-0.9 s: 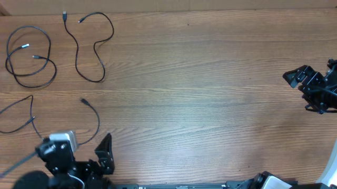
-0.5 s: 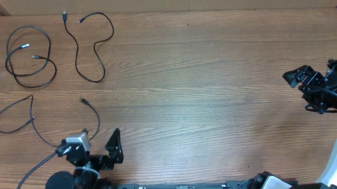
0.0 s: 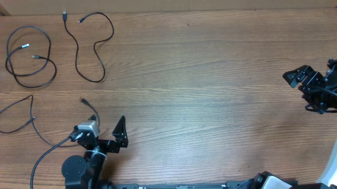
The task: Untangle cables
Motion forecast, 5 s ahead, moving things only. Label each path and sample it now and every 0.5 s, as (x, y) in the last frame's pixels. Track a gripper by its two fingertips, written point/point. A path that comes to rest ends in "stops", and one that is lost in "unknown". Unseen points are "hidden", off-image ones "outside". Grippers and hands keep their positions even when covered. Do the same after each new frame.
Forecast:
robot's right gripper: (285, 76)/(303, 94) (285, 76)/(303, 94) (285, 76)/(303, 94) (285, 76)/(303, 94) (285, 76)/(303, 94) (285, 76)/(303, 94) (285, 76)/(303, 94) (240, 80)/(262, 88) (231, 98)/(257, 96) (241, 106)/(270, 102) (242, 104)/(273, 99)

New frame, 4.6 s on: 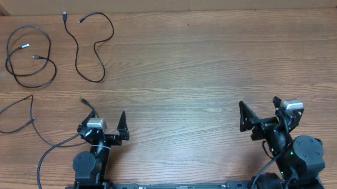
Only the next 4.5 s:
robot's right gripper: (242, 103)/(272, 99) (241, 107)/(272, 101) (238, 109)/(269, 101) (225, 116)/(252, 102) (222, 118)/(248, 103) (234, 108)/(261, 104) (240, 106)/(267, 105) stops

